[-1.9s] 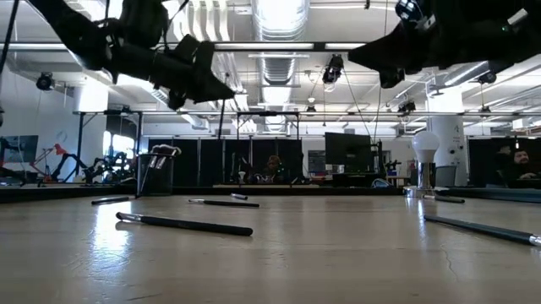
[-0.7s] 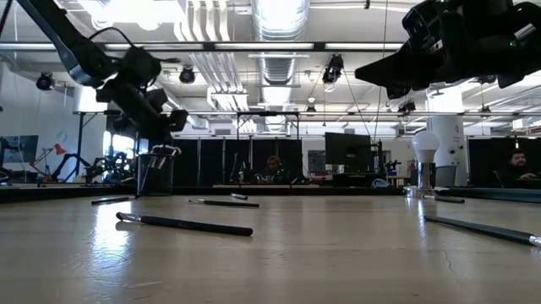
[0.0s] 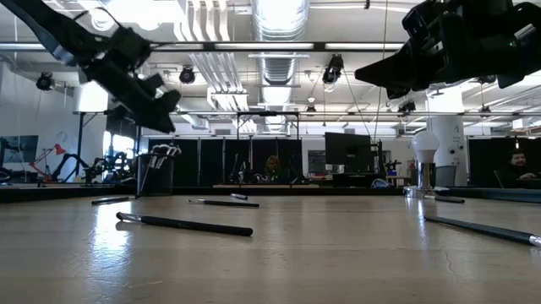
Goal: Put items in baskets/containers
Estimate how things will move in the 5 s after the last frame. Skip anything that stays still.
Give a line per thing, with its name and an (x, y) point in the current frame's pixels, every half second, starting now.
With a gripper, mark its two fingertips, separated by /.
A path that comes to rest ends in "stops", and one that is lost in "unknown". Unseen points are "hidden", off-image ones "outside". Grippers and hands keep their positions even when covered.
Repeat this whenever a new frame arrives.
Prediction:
black makeup brush: (184, 224) (184, 224) (184, 224) (184, 224) (184, 224) (215, 203) (253, 177) (292, 151) (292, 151) (296, 150) (308, 92)
robot's left gripper: (168, 131)/(173, 130) (196, 110)/(196, 109) (176, 137)/(173, 132) (139, 183)/(123, 186) (129, 213)/(113, 221) (146, 194)/(146, 194) (223, 143)/(223, 143) (242, 136)/(242, 136) (242, 136)/(242, 136) (234, 135)/(236, 132) (244, 96)/(246, 84)
robot's right gripper: (355, 75)/(355, 75) (355, 76)/(355, 76) (355, 75)/(355, 75) (355, 75)/(355, 75) (355, 75)/(355, 75) (355, 77)/(355, 77) (368, 109)/(363, 115) (335, 119)/(328, 124) (321, 153)/(317, 153) (329, 157)/(329, 156) (324, 114)/(324, 114)

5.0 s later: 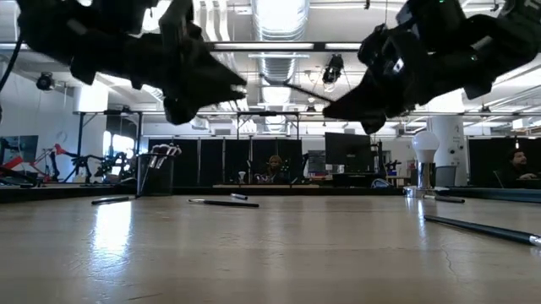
black makeup brush: (308, 92) (300, 58) (291, 24) hidden hidden (162, 124) (160, 141) (158, 159) (156, 170) stops
robot's left gripper: (244, 96)/(246, 84) (259, 17)/(259, 4) outside outside (183, 66)/(183, 65) (163, 121)/(164, 121) (161, 143)/(165, 144) (183, 112)/(187, 112) (214, 119)/(215, 117) (192, 183)/(191, 185) (189, 199)/(186, 202)
robot's right gripper: (324, 114)/(324, 114) (292, 29)/(292, 29) (283, 10)/(283, 10) (283, 30)/(283, 37) (289, 62)/(289, 64) (295, 75)/(295, 75) (296, 77)/(296, 77) (298, 84)/(298, 84) (300, 89)/(300, 89) stops

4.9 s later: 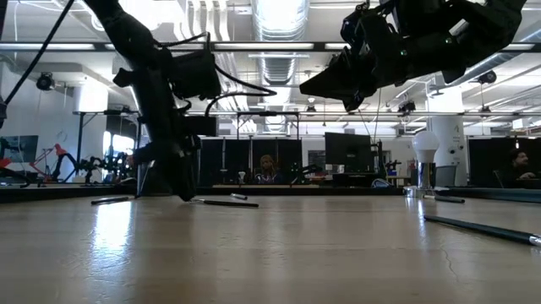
thin black makeup brush: (223, 203) (230, 200) (258, 168) (281, 138) (291, 127) (298, 122) (301, 121) (302, 118) (303, 105) (306, 51) (296, 44)
robot's left gripper: (189, 196)/(186, 199) (184, 206)/(184, 206) (217, 157)/(217, 157) (241, 131)/(241, 131) (248, 122)/(248, 122) (252, 118)/(252, 118) (255, 112)/(255, 112) (255, 113)/(255, 113) (262, 116)/(263, 113) (270, 53)/(270, 46) (282, 22)/(282, 15)
robot's right gripper: (300, 90)/(300, 90) (302, 94)/(302, 94) (317, 124)/(317, 125) (316, 121)/(315, 119) (314, 123)/(312, 120) (314, 124)/(312, 123) (315, 126)/(314, 125) (312, 144)/(310, 142) (321, 132)/(321, 132) (307, 77)/(307, 77) (284, 53)/(284, 53)

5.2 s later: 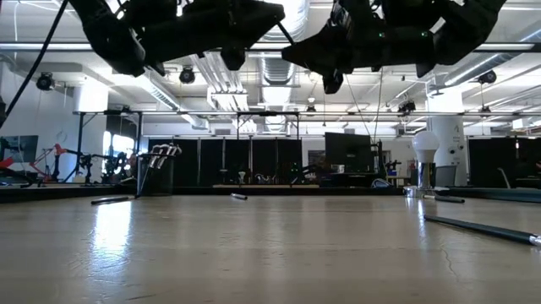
thin black makeup brush: (292, 41) (232, 71) (187, 107) (164, 154) (158, 169) stops
robot's left gripper: (283, 16)/(283, 11) (256, 45)/(256, 44) (177, 94)/(177, 94) (162, 133)/(163, 133) (158, 139)/(165, 139) (169, 103)/(170, 101) (96, 97)/(96, 96) outside outside outside outside
robot's right gripper: (282, 54)/(282, 54) (286, 75)/(286, 81) (290, 85)/(290, 85) (292, 88)/(292, 88) (293, 91)/(293, 91) (294, 93)/(294, 93) (294, 93)/(294, 93) (295, 96)/(295, 96) (295, 96)/(295, 96) (295, 97)/(295, 97) (299, 100)/(299, 100)

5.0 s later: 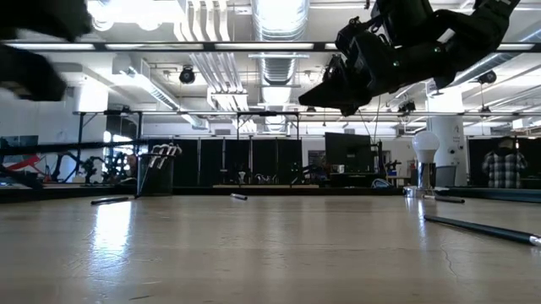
black makeup brush: (59, 148) (160, 139) (261, 130) (280, 133) (300, 133) (292, 65) (283, 29) (279, 24) (267, 30) (211, 79) (170, 118)
robot's left gripper: outside (175, 133)/(175, 133) (235, 122)/(235, 122) (234, 124)/(234, 124) (231, 127)/(235, 120) (246, 57)/(247, 48) (268, 7)/outside outside (278, 1)/outside (209, 67)/(209, 67) (173, 115)/(174, 115)
robot's right gripper: (299, 100)/(299, 100) (338, 116)/(335, 116) (323, 122)/(318, 117) (307, 146)/(302, 142) (327, 154)/(327, 154) (302, 69)/(302, 69) (274, 35)/(274, 35) (274, 36)/(274, 36) (274, 39)/(274, 41) (280, 68)/(280, 73) (282, 76)/(282, 76)

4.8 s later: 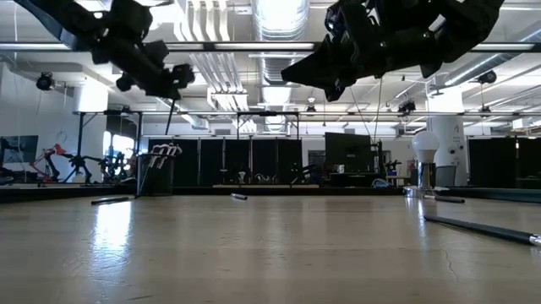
black makeup brush: (172, 111) (167, 130) (163, 149) (158, 169) stops
black makeup brush: (443, 199) (443, 199) (443, 199) (443, 199) (443, 199) (443, 199) (439, 195) (418, 164) (391, 106) (388, 63) (387, 48)
robot's left gripper: (177, 97)/(178, 97) (172, 142)/(173, 142) (185, 129)/(193, 128) (216, 96)/(218, 94) (219, 99)/(220, 97) (222, 110)/(223, 108) (222, 110)/(223, 108) (259, 92)/(259, 90) (330, 72)/(332, 62) (359, 48)/(363, 34) (367, 33)/(371, 19)
robot's right gripper: (282, 76)/(282, 76) (284, 80)/(284, 80) (297, 97)/(297, 97) (382, 147)/(382, 147) (427, 184)/(428, 184) (422, 199)/(431, 199) (422, 199)/(423, 199) (379, 154)/(379, 154) (366, 61)/(366, 61) (372, 18)/(372, 18) (374, 3)/(374, 3)

